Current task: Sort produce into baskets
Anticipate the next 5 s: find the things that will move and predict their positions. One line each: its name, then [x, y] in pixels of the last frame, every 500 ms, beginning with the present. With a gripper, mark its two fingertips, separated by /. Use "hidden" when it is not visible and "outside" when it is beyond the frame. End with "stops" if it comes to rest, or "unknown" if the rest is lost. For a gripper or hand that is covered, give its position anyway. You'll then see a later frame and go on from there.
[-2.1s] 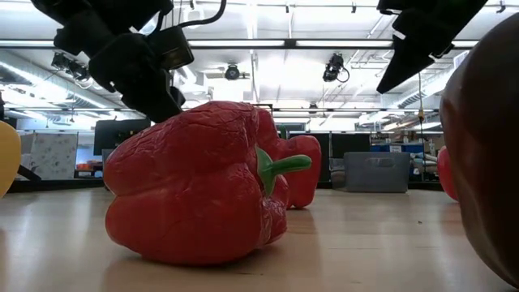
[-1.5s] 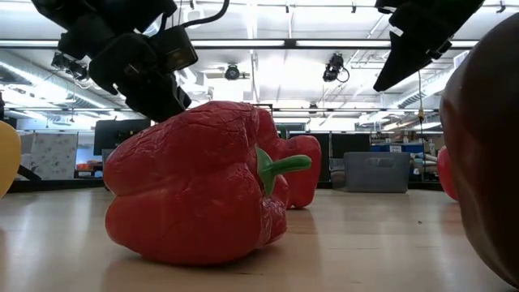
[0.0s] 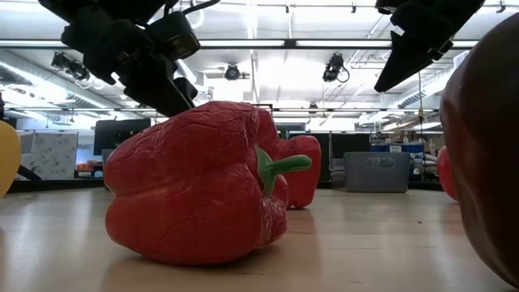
robot's left gripper: [205, 127]/[196, 121] [198, 119]/[182, 115] [207, 109]/[199, 109] [209, 98]/[202, 89] [209, 125]/[203, 123] [204, 132]/[202, 132] [178, 64]/[178, 64] outside outside outside outside
robot's right gripper: [378, 90]/[382, 90] [373, 91]/[378, 91] [366, 102]/[372, 99] [352, 97]/[360, 94] [349, 88]/[359, 85] [349, 89]/[359, 86] [348, 87]/[358, 84] [351, 78]/[361, 76] [345, 81]/[355, 78] [335, 84]/[345, 79] [335, 87]/[345, 83]

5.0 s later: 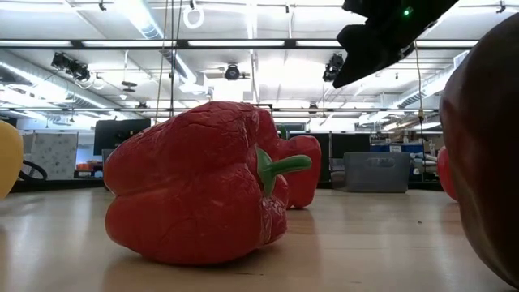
round yellow fruit: [5, 159] [5, 159] [5, 159] [5, 159] [5, 159] [7, 157] [8, 157] [8, 159] [7, 161] [11, 164] [10, 56]
robot's right gripper: [335, 87]/[345, 83] [338, 91]/[346, 85] [344, 89]/[351, 84] [346, 89]/[353, 84] [348, 92]/[355, 87] [350, 99]/[357, 93] stops

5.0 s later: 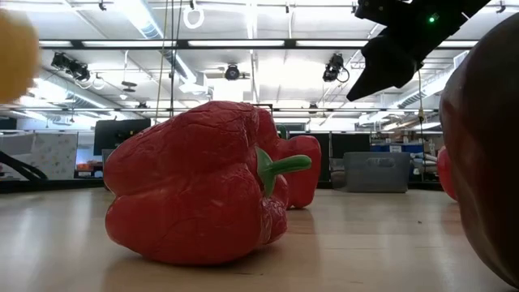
red bell pepper: [290, 171] [290, 171] [290, 171] [290, 171] [290, 171] [290, 171] [287, 165] [316, 150] [368, 132] [371, 163] [371, 177]
robot's left gripper: outside outside outside [44, 51]/[26, 36] [196, 106]/[191, 100] [229, 95]/[229, 88] [222, 102]/[227, 100] [221, 103]/[227, 104] [221, 104]/[227, 104] [220, 106]/[227, 104] [221, 109]/[226, 107]
robot's right gripper: [350, 99]/[356, 92] [350, 97]/[356, 90] [346, 95]/[354, 89] [309, 85]/[310, 89] [280, 99]/[279, 108] [281, 128]/[280, 134] [280, 135]/[280, 136] [303, 93]/[303, 93] [364, 114]/[364, 114] [365, 139]/[368, 139] [334, 103]/[337, 109]

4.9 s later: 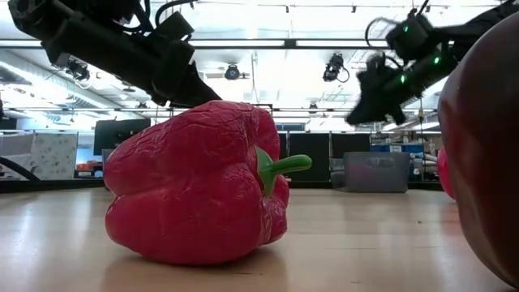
round red fruit: [464, 172] [464, 172] [464, 172] [464, 172] [464, 172] [461, 172] [461, 171] [435, 154] [410, 137] [389, 134] [374, 153]
robot's left gripper: [220, 107]/[226, 105] [227, 106]/[226, 101] [228, 104]/[228, 99] [227, 107]/[227, 101] [227, 135]/[228, 133] [230, 137]/[232, 136] [231, 136]/[233, 135] [231, 136]/[233, 135] [234, 131]/[236, 128] [234, 129]/[237, 127] [231, 133]/[234, 132]
robot's right gripper: [343, 119]/[348, 123] [336, 88]/[337, 96] [411, 109]/[411, 113] [472, 111]/[453, 113] [481, 130]/[464, 130] [476, 143]/[464, 141] [470, 141]/[459, 139] [468, 141]/[466, 141] [404, 109]/[404, 108] [370, 111]/[371, 110] [373, 127]/[378, 122]

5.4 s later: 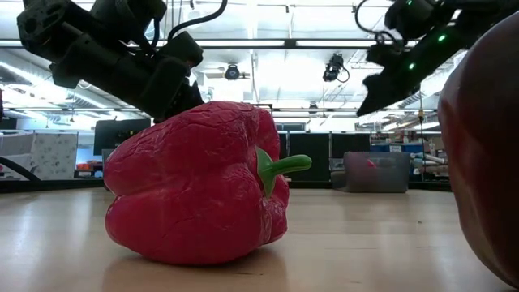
robot's left gripper: [231, 133]/[234, 132] [233, 131]/[237, 128] [243, 105]/[247, 102] [247, 96]/[251, 92] [246, 98]/[250, 92] [246, 98]/[250, 92] [244, 105]/[248, 100] stops
robot's right gripper: [357, 114]/[367, 110] [380, 97]/[375, 106] [472, 86]/[451, 99] outside outside outside outside outside outside outside outside

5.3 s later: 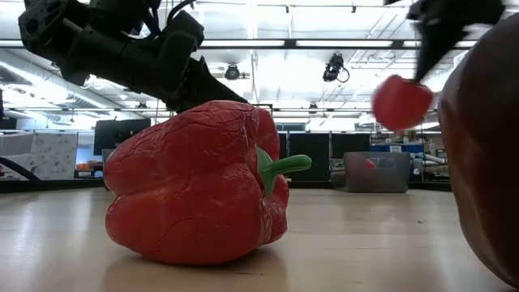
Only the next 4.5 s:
large wrinkled red bell pepper: [199, 184] [199, 184] [199, 184] [199, 184] [199, 184] [199, 184] [199, 184] [208, 184] [230, 183] [262, 182]
red apple: [401, 103] [377, 114] [375, 153] [380, 165] stops
robot's left gripper: [243, 108]/[247, 104] [239, 120]/[242, 117] [238, 122]/[241, 119] [236, 125]/[240, 122] [236, 125]/[240, 122] [233, 136]/[231, 132] [209, 92]/[185, 78] [168, 47]/[102, 5] [223, 149]/[160, 140] [259, 174]/[253, 173]
robot's right gripper: [419, 80]/[419, 79] [382, 99]/[383, 99] [378, 143]/[379, 143] [372, 146]/[378, 143] [359, 84]/[367, 86] [354, 55]/[359, 61] [329, 63]/[335, 75] [301, 33]/[293, 81] [276, 51]/[274, 115] [293, 113]/[289, 143]

